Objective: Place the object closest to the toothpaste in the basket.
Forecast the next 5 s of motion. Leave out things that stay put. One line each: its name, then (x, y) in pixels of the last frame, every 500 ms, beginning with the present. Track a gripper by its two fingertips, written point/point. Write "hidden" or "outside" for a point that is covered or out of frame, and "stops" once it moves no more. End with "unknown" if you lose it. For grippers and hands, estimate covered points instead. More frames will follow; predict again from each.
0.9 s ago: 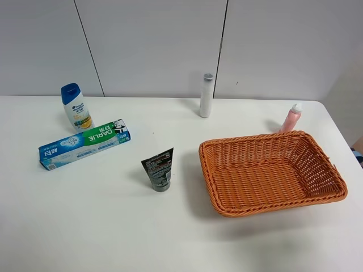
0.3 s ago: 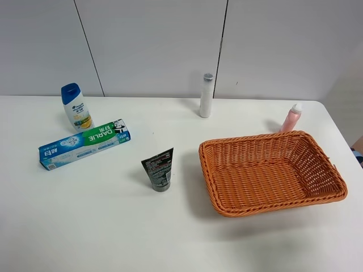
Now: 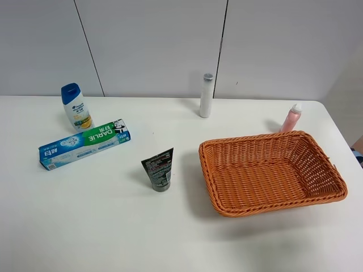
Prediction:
white shampoo bottle with blue cap: (77, 108) (77, 108) (77, 108) (77, 108) (77, 108) (77, 108) (77, 108) (77, 108) (77, 108) (73, 84) (94, 64)
black robot gripper: outside (15, 67)/(9, 57) (48, 89)/(35, 75) (62, 93)/(51, 81) (75, 98)/(66, 87) (78, 97)/(70, 88) (83, 102)/(74, 93) (89, 107)/(78, 99) (94, 112)/(81, 104) (91, 90)/(79, 79) (113, 74)/(105, 60)

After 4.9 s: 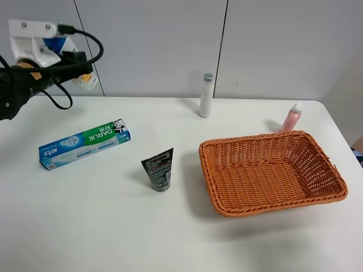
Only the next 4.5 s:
white shampoo bottle with blue cap: (71, 61) (167, 73) (215, 133) (224, 160) (234, 188) (237, 195) (240, 198) (242, 201) stops
black robot gripper: (91, 68)/(81, 56) (181, 95)/(183, 74) (228, 152)/(230, 130) (236, 107)/(226, 92) (245, 63)/(221, 54) outside outside outside outside outside

